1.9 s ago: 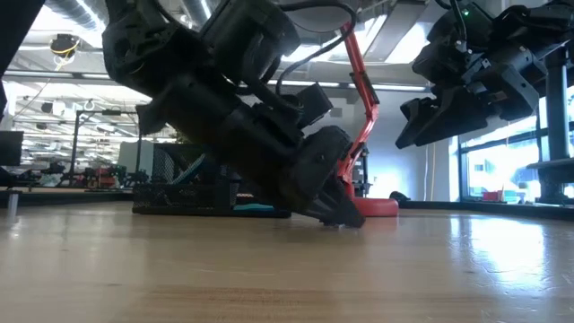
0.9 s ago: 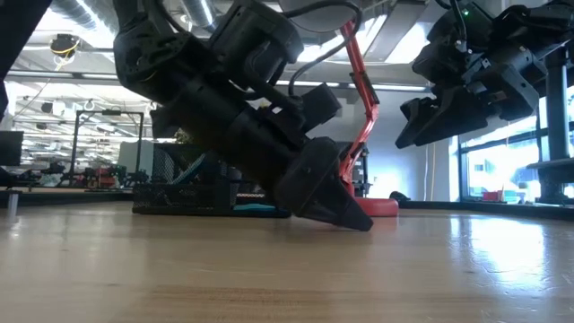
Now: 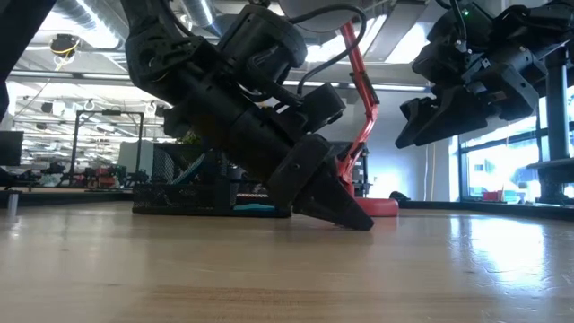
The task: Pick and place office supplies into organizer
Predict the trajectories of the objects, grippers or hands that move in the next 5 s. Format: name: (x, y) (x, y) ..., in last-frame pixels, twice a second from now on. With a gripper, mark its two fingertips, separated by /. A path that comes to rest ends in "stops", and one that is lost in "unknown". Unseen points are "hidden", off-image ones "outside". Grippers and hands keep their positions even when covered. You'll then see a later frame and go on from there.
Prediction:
black mesh desk organizer: (210, 186) (210, 186) (210, 186) (210, 186) (210, 186) (210, 186) (210, 186) (213, 185) (223, 185) stops
robot's left gripper: (351, 241)/(355, 246) (356, 235)/(359, 238) (343, 189)/(346, 190) (229, 173)/(232, 174) (200, 165)/(203, 168) (204, 167)/(208, 169) (198, 187)/(202, 190) (198, 188)/(204, 193) (224, 170)/(232, 174) (262, 143)/(264, 146) (333, 121)/(327, 126)

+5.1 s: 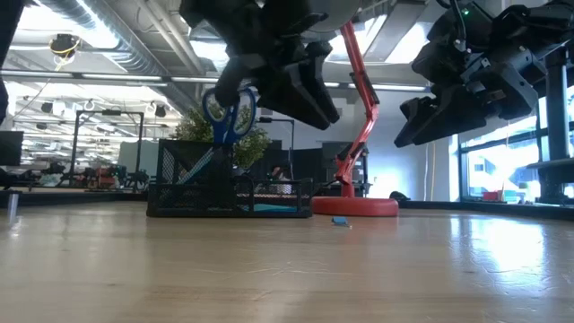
blue binder clip: (341, 222) (341, 222) (341, 222) (338, 222) (334, 222) (315, 223) (292, 226) (261, 228) (211, 228) (154, 225) (124, 223)
robot's left gripper: (334, 121)/(326, 127) (348, 178)/(337, 189) (359, 176)/(352, 184) (366, 203)/(360, 212) (349, 218)/(345, 226) (322, 237)/(317, 245) (288, 253)/(285, 258) (259, 257)/(256, 263) (203, 253)/(198, 259) (153, 250)/(151, 252) (113, 235)/(112, 236)
robot's right gripper: (413, 142)/(397, 145) (408, 136)/(394, 141) (395, 120)/(383, 127) (394, 120)/(382, 127) (401, 129)/(388, 135) (403, 131)/(390, 137) (402, 130)/(390, 137) (402, 129)/(390, 137) (393, 118)/(382, 126) (389, 111)/(378, 120) (388, 110)/(377, 119)

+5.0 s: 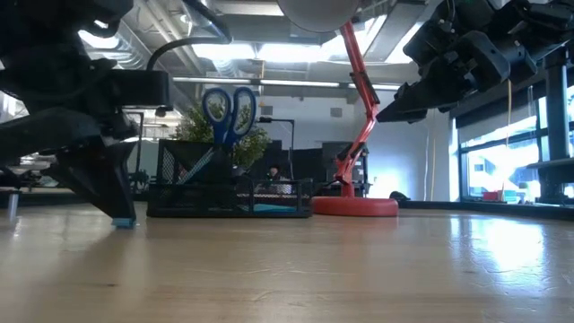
blue binder clip: (124, 223) (124, 223) (124, 223) (124, 223) (124, 223) (124, 223) (123, 223) (127, 214) (135, 198) hidden hidden
robot's left gripper: (113, 235)/(112, 236) (107, 217)/(107, 217) (162, 155)/(169, 151) (120, 176)/(144, 172) (104, 197)/(131, 196) (107, 229)/(134, 231) (105, 231)/(129, 234) (110, 232)/(122, 234) (139, 198)/(149, 197) (206, 178)/(213, 177) (196, 182)/(203, 182)
robot's right gripper: (388, 110)/(377, 119) (388, 111)/(377, 119) (389, 112)/(377, 118) (395, 120)/(381, 124) (396, 122)/(381, 124) (399, 126)/(384, 128) stops

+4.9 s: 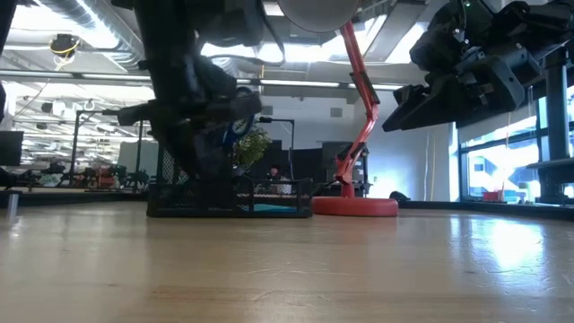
robot's left gripper: (197, 178)/(204, 179) (195, 181)/(206, 182) (209, 113)/(218, 110) (180, 89)/(184, 84) (183, 86)/(183, 82) (171, 102)/(170, 99) (156, 88)/(155, 85) (159, 85)/(158, 82) stops
robot's right gripper: (399, 127)/(384, 129) (401, 128)/(385, 130) (401, 129)/(385, 131) (401, 124)/(386, 128) (417, 73)/(402, 81) (438, 50)/(422, 60) (452, 47)/(437, 58) (461, 56)/(446, 66) (452, 77)/(441, 84) (437, 99)/(441, 106) (437, 99)/(441, 106)

